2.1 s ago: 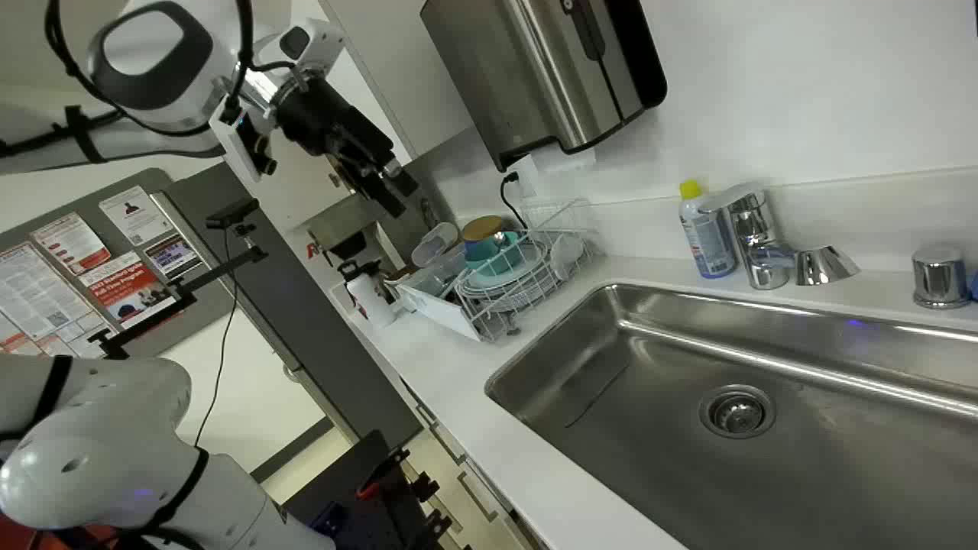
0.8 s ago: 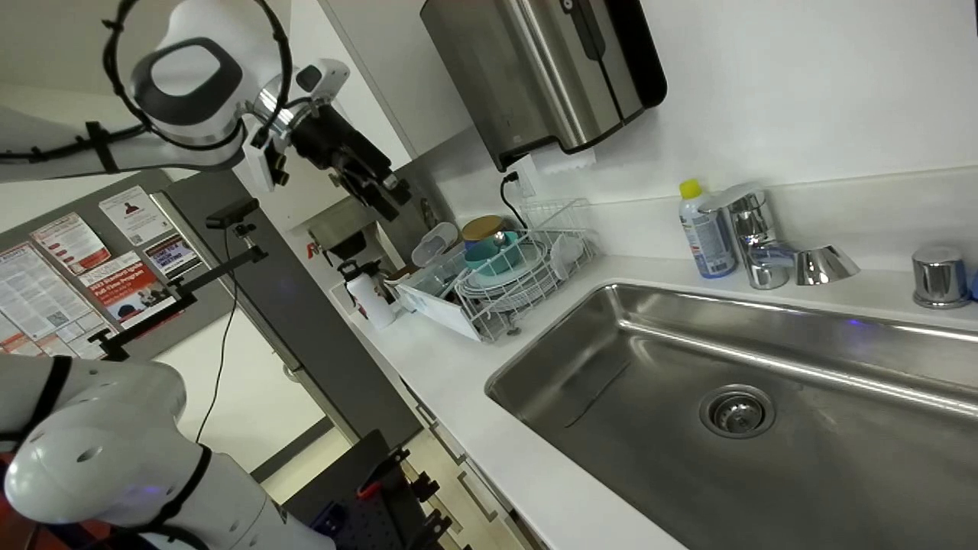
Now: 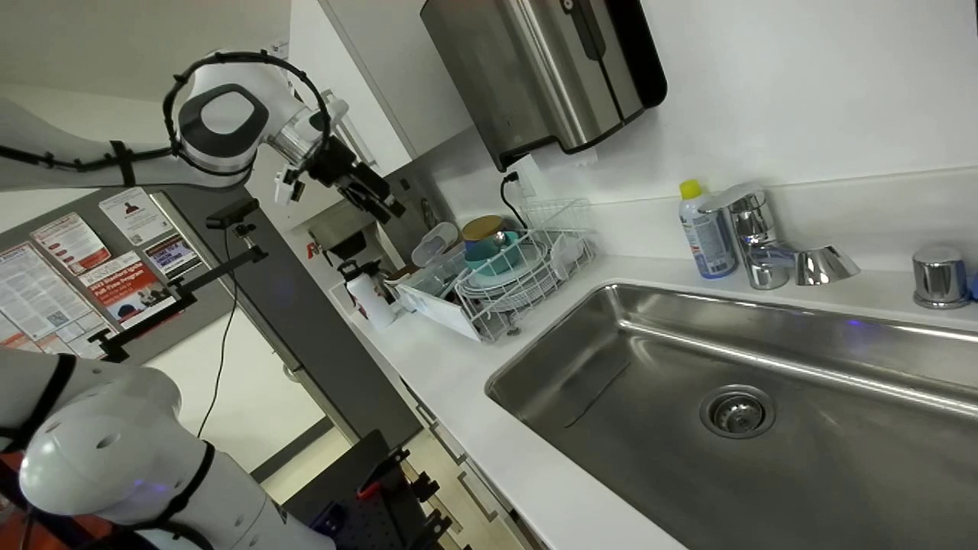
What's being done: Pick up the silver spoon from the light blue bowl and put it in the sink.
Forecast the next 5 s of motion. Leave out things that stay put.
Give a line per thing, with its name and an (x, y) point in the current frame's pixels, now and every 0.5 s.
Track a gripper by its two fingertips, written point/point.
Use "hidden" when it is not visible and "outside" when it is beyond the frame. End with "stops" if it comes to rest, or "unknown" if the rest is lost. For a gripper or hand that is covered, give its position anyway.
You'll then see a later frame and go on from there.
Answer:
gripper: (403, 212)/(389, 219) (415, 193)/(397, 202) (422, 199)/(400, 207) (441, 214)/(418, 223) (444, 212)/(420, 221) (454, 203)/(431, 216) (467, 214)/(444, 224) (475, 221)/(453, 231) (482, 232)/(459, 242) (488, 231)/(466, 241) (493, 235)/(471, 245)

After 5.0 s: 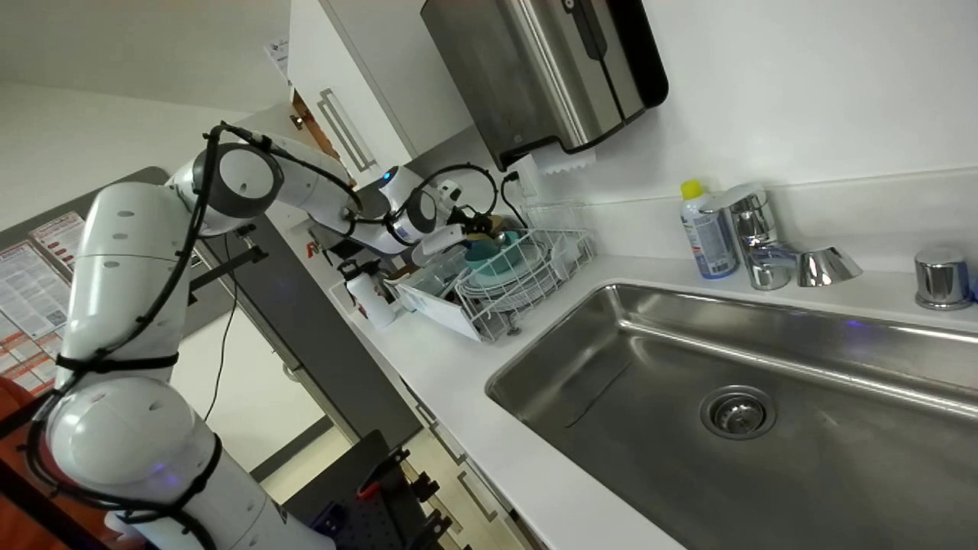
silver spoon: (501, 243) (501, 243) (501, 243) (501, 243) (498, 238) (494, 232) (490, 226) (484, 219) (480, 211) (483, 201) (529, 206)
gripper: (493, 235)/(471, 245) (499, 240)/(481, 248) (504, 244)/(486, 251) (502, 251)/(493, 255) (499, 248)/(497, 248) (499, 233)/(497, 234) (498, 232)/(496, 233) (494, 224)/(492, 224) (484, 210)/(482, 210) (488, 198)/(486, 198) (533, 204)/(531, 204)

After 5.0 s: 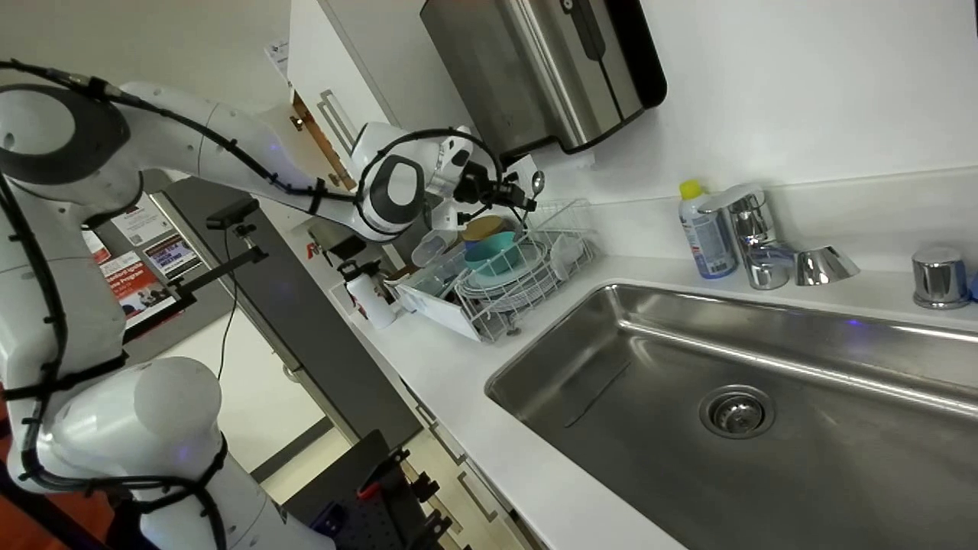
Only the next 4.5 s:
silver spoon: (529, 206) (513, 236) (512, 240) (542, 267) (584, 303) (608, 340) (617, 364) (618, 377) (622, 384) (633, 393)
gripper: (533, 204)/(531, 204) (518, 234)/(516, 235) (514, 239)/(513, 239) (543, 264)/(542, 264) (589, 303)/(588, 302) (612, 340)/(611, 339) (620, 363)/(619, 361) (620, 377)/(620, 375) (622, 382)/(622, 379) (628, 375)/(628, 360)

